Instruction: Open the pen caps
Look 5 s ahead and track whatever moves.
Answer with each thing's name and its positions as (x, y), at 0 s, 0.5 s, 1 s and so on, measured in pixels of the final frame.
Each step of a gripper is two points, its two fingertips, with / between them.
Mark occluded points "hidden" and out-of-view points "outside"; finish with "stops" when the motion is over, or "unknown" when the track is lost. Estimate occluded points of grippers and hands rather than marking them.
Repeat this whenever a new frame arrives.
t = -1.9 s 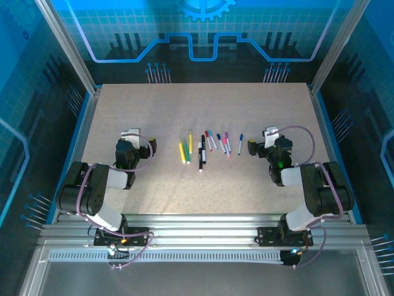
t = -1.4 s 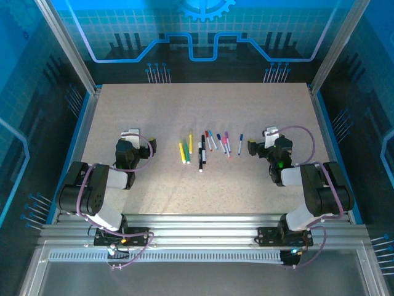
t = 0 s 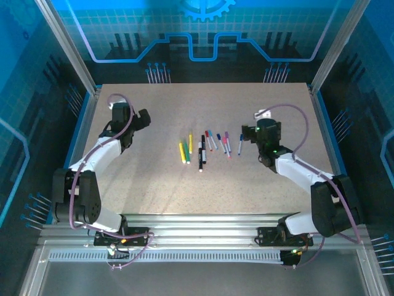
yellow highlighter: (182, 152) (182, 152) (182, 152) (182, 152) (182, 152) (182, 152) (182, 152) (180, 152) (177, 152) (180, 146) (186, 142)
robot's left gripper: (123, 122)/(143, 115) (132, 129)/(152, 120) (153, 134)/(174, 129) (164, 136)/(179, 134) (168, 139)/(180, 137) (170, 142)/(180, 140) (173, 142)/(181, 141) (173, 142)/(179, 141) (174, 141)/(175, 141) (177, 131)/(178, 131) (183, 134)/(185, 134)
robot's right gripper: (249, 126)/(271, 124) (222, 131)/(245, 124) (214, 128)/(236, 124) (215, 139)/(229, 136) (213, 143)/(226, 141) (214, 144)/(225, 142) (214, 144)/(225, 142) (212, 145)/(223, 144) (208, 147)/(218, 145) (192, 144)/(202, 143) (186, 142)/(194, 143)

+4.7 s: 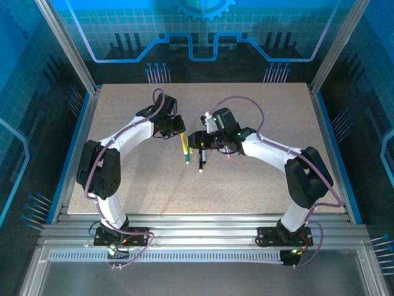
yellow highlighter: (183, 142) (187, 142) (191, 144) (192, 144) (192, 144) (199, 153) (227, 136) (265, 118) (272, 123) (273, 128) (272, 129)
robot's left gripper: (181, 131)/(182, 130) (185, 132)/(186, 131) (188, 132)/(189, 131) (185, 133)/(190, 131) (186, 131)/(190, 129) (187, 128)/(189, 128) (166, 113)/(167, 113) (138, 119)/(139, 118) (138, 124)/(139, 124) (137, 126)/(141, 125) (139, 124)/(144, 122)
robot's right gripper: (188, 143)/(198, 143) (187, 144)/(195, 145) (187, 145)/(193, 146) (190, 146)/(191, 146) (190, 146)/(190, 146) (195, 154)/(196, 154) (226, 132)/(227, 132) (264, 120)/(265, 120) (271, 126)/(272, 127) (270, 130)/(274, 130) (270, 128)/(277, 129)

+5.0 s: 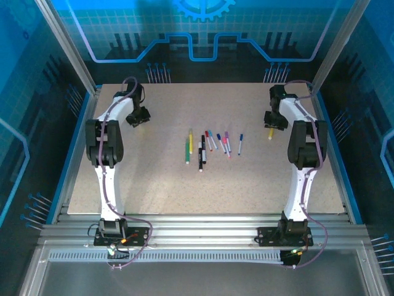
green highlighter: (187, 152) (187, 152) (187, 152) (187, 152) (187, 152) (186, 152) (186, 148) (189, 146) (195, 145) (199, 144) (199, 144)
robot's left gripper: (139, 124)/(144, 122) (161, 113)/(168, 112) (181, 131)/(188, 130) (182, 138)/(188, 137) (182, 143)/(188, 143) (183, 143)/(185, 142) (183, 141)/(184, 141) (189, 134)/(190, 133) (196, 134)/(197, 133) stops
robot's right gripper: (270, 127)/(277, 129) (255, 116)/(264, 117) (234, 139)/(243, 139) (231, 140)/(240, 140) (229, 141)/(238, 141) (223, 140)/(231, 140) (210, 143)/(217, 143) (202, 145)/(210, 145) (198, 144)/(206, 145) (195, 145)/(202, 146) (197, 146)/(198, 146)

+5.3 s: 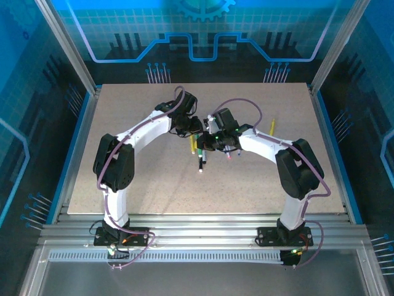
green highlighter: (199, 144) (201, 146) (207, 153) (224, 149) (247, 131) (254, 131) (261, 131) (265, 132) (265, 134) hidden hidden
robot's left gripper: (195, 133)/(200, 132) (197, 132)/(197, 132) (193, 124)/(193, 123) (179, 128)/(180, 128) (159, 139)/(159, 139) (152, 132)/(153, 132) (150, 133)/(153, 133) (150, 133)/(155, 132) (153, 123)/(160, 120) (178, 131)/(188, 130) (187, 131)/(196, 129)
robot's right gripper: (197, 146)/(197, 146) (197, 147)/(198, 147) (202, 164)/(203, 164) (224, 149)/(225, 149) (250, 131)/(251, 131) (259, 128)/(261, 129) (263, 132)/(264, 132) (263, 134)/(267, 135) (259, 129)/(265, 129) (227, 140)/(238, 140) (224, 140)/(235, 139)

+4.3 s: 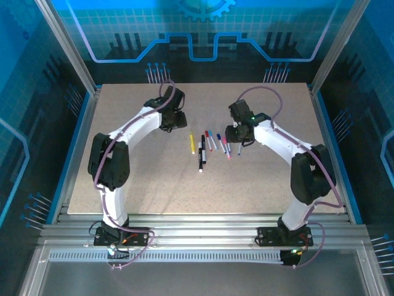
yellow highlighter: (192, 143) (192, 143) (192, 143) (191, 143) (190, 140) (191, 136) (195, 138) (197, 140) (197, 142) (196, 150) (206, 150)
robot's left gripper: (171, 125)/(181, 123) (184, 133)/(193, 131) (188, 134)/(195, 133) (189, 134)/(191, 134) (184, 132)/(186, 132) (191, 127)/(192, 126) (196, 129)/(197, 129) (196, 129)/(197, 129) (194, 129)/(198, 128) (193, 129)/(195, 128) (179, 120)/(182, 119)
robot's right gripper: (231, 137)/(240, 136) (225, 140)/(235, 139) (224, 141)/(234, 141) (222, 141)/(231, 141) (212, 142)/(220, 143) (199, 138)/(206, 140) (194, 140)/(199, 142) (196, 143)/(197, 144) (196, 144)/(197, 144) (196, 155)/(197, 155) (207, 155)/(207, 155)

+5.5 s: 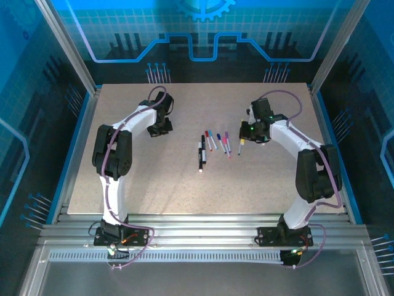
yellow highlighter: (243, 132) (252, 132) (257, 134) (260, 136) (261, 137) hidden hidden hidden hidden hidden hidden
robot's left gripper: (160, 134)/(162, 133) (157, 139)/(159, 139) (156, 139)/(160, 138) (156, 139)/(161, 138) (159, 131)/(168, 130) (163, 130)/(172, 129) (192, 128)/(197, 128) (200, 121)/(200, 121) (198, 127)/(203, 126) (194, 137)/(200, 137) (195, 142)/(201, 142)
robot's right gripper: (242, 135)/(243, 135) (253, 134)/(253, 134) (257, 137)/(257, 137) (260, 139)/(262, 139) (260, 138)/(265, 139) (259, 136)/(264, 137) (239, 139)/(247, 139) (237, 136)/(244, 136) (233, 139)/(240, 139) (230, 143)/(236, 143) (228, 145)/(235, 144)

